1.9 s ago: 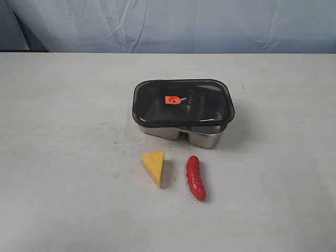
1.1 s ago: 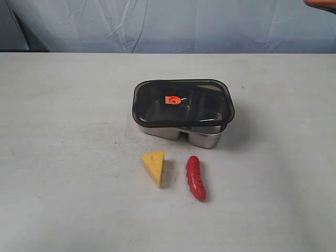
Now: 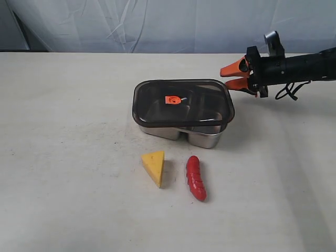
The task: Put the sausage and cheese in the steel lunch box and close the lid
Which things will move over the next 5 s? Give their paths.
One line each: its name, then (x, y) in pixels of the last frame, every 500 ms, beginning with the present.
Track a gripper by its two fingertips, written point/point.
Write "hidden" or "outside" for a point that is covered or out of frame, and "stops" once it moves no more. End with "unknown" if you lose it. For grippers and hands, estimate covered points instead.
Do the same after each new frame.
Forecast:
dark translucent lid with orange seal: (183, 103) (183, 103) (183, 103) (183, 103) (183, 102) (183, 101) (186, 87) (189, 67) (217, 81) (252, 108) (287, 135)
right gripper: (220, 73)/(225, 85) (216, 78)/(223, 89) (215, 81)/(222, 89) (214, 83)/(221, 89) (215, 83)/(221, 88) (217, 81)/(221, 86) (218, 60)/(222, 65) (220, 31)/(224, 37) (232, 47)/(234, 52) (246, 78)/(246, 83) (260, 108)/(259, 113)

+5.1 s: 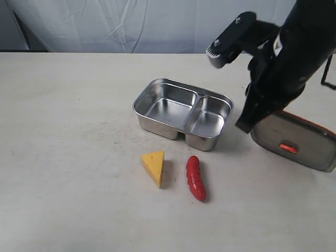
dark translucent lid with orange seal: (294, 140) (284, 159) (274, 177) (265, 188) (261, 191) stops
left gripper: outside outside outside outside outside outside outside outside (40, 99)/(33, 91) (139, 121)/(137, 115) (186, 138)/(190, 122)
right gripper: (262, 114)/(261, 119) (249, 145)/(248, 145) (235, 175)/(235, 171) (226, 181)/(226, 176) (220, 176)/(220, 164) (220, 144)/(216, 137) (228, 142)/(224, 134) (237, 169)/(233, 160) (247, 154)/(243, 146) (316, 126)/(313, 116) outside

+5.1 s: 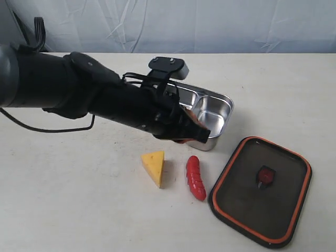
red sausage: (195, 178) (195, 178) (195, 178) (197, 178) (191, 167) (178, 104) (168, 99) (163, 104) (159, 107) stops
left gripper: (193, 141)/(198, 123) (200, 170)/(205, 152) (198, 180)/(205, 168) (198, 181)/(204, 173) (191, 169)/(196, 163) (178, 107)/(182, 100) (162, 101)/(171, 95) (136, 132)/(155, 137) (125, 157)/(150, 167) (132, 164)/(161, 174) (132, 172)/(163, 181)

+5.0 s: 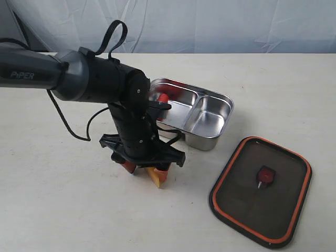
dark translucent lid with orange seal: (261, 191) (261, 191) (261, 191) (261, 191) (261, 191) (261, 191) (261, 191) (261, 191) (261, 191) (266, 195) (278, 204)
yellow cheese wedge: (154, 168) (151, 168) (165, 153) (193, 120) (206, 110) (206, 118) (207, 121) stops
left gripper: (132, 173)/(163, 181) (136, 172)/(158, 180) (156, 159)/(171, 164) (187, 129)/(199, 126) (201, 116)/(214, 104) (191, 111)/(203, 101) (170, 99)/(177, 94) (126, 124)/(131, 118) (95, 150)/(98, 142) (93, 154)/(95, 146) (94, 156)/(97, 147)
right gripper: outside outside outside outside outside outside (321, 153)/(308, 160) (272, 178)/(272, 188) (231, 208)/(245, 220) (233, 219)/(244, 227) (239, 223)/(246, 227)

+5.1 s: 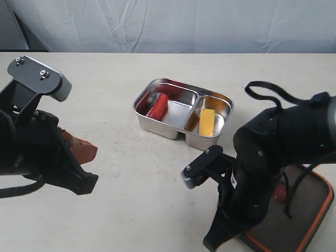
dark translucent lid with orange seal: (281, 207) (251, 140) (238, 72) (231, 55) (220, 54) (190, 36) (162, 12) (144, 16) (126, 21) (118, 24) (112, 31)
left gripper: (94, 156)/(97, 148) (94, 145)/(96, 137) (96, 125)/(88, 113) (105, 102)/(79, 85) (112, 91)/(77, 69) (114, 80)/(75, 53) (115, 60)/(74, 25) (116, 56)/(88, 31) (117, 52)/(102, 36) (116, 53)/(106, 41) (108, 62)/(99, 50)
right gripper: (240, 225)/(247, 227) (207, 134)/(209, 137) (202, 43)/(198, 47) (215, 1)/(210, 2) (222, 0)/(217, 0) (203, 0)/(199, 0) (184, 0)/(181, 0) (167, 0)/(164, 0) (150, 0)/(147, 0) (142, 0)/(139, 0) (131, 0)/(126, 0)

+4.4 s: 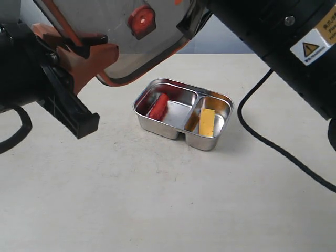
dark translucent lid with orange seal: (120, 22) (113, 29) (106, 37) (105, 45) (120, 61) (135, 83) (133, 91) (130, 73) (126, 28) (125, 26) (134, 41)
left gripper: (118, 51)/(107, 39) (110, 60)/(100, 48) (102, 69)/(93, 57) (97, 78)/(88, 67) (101, 92)/(94, 81) (108, 107)/(102, 96) (102, 106)/(98, 95) (96, 87)/(94, 77) (87, 48)/(84, 38) (88, 43)/(86, 33) (100, 54)/(97, 42)
right gripper: (144, 0)/(142, 0) (133, 0)/(129, 0) (122, 0)/(115, 0) (140, 0)/(125, 0) (190, 3)/(166, 9) (201, 16)/(178, 36) (182, 35)/(164, 65) (184, 31)/(165, 58) (210, 0)/(180, 15) (147, 9)/(156, 45) (155, 20)/(162, 48)

